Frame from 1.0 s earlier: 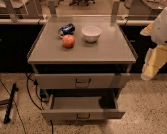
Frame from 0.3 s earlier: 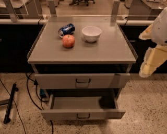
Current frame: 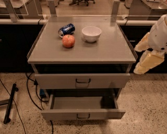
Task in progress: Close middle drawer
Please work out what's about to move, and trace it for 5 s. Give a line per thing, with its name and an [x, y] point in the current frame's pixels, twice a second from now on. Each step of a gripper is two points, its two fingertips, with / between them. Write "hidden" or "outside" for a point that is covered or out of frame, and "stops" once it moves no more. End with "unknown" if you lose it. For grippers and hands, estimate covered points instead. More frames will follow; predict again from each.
robot gripper: [135, 49]/[136, 72] [126, 72]/[126, 79] [118, 92]/[118, 95] [118, 94]/[118, 97] [116, 102]/[116, 105] [113, 114]/[114, 117] [111, 119]/[112, 122] [109, 121]/[110, 124] [108, 122]/[108, 126] [106, 121]/[106, 124] [105, 120]/[106, 123]

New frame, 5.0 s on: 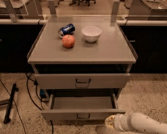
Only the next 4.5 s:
gray drawer with black handle: [83, 105] [83, 105] [83, 105] [83, 105] [83, 102] [83, 99] [83, 96] [83, 94] stops
robot gripper: [105, 120]/[106, 123] [105, 119]/[105, 122] [104, 116]/[104, 119] [103, 114]/[103, 116] [102, 110]/[102, 113] [100, 106]/[100, 108] [99, 101]/[99, 103] [99, 98]/[99, 100] [99, 98]/[99, 100] [100, 101]/[100, 103]

